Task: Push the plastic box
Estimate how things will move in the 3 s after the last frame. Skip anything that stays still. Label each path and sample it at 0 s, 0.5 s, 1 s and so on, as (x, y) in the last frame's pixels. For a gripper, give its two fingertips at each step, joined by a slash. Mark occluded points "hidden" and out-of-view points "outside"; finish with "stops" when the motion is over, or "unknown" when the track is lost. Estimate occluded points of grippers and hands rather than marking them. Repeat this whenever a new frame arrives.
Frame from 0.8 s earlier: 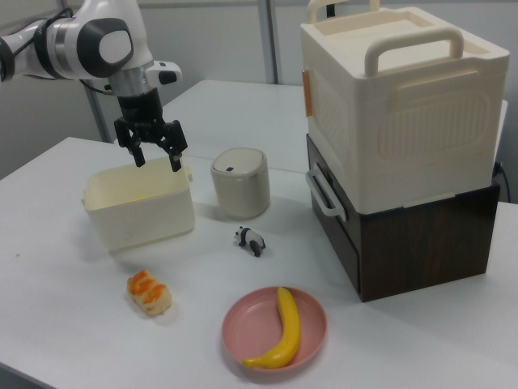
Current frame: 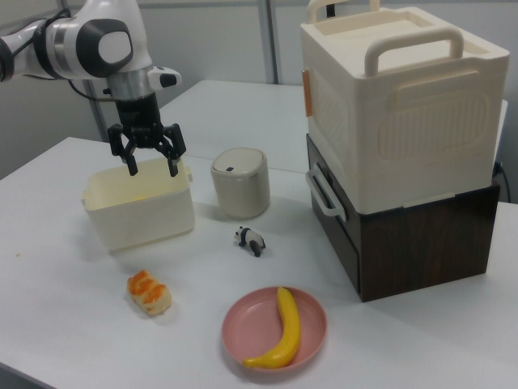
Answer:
cream plastic box: (141, 203) (141, 203) (141, 203) (142, 200) (141, 197) (140, 194) (138, 191)
gripper: (174, 175)/(138, 174) (177, 187)/(139, 193) (176, 209)/(141, 218) (170, 205)/(138, 215) (172, 188)/(139, 203) (178, 175)/(144, 189) (185, 156)/(148, 158)

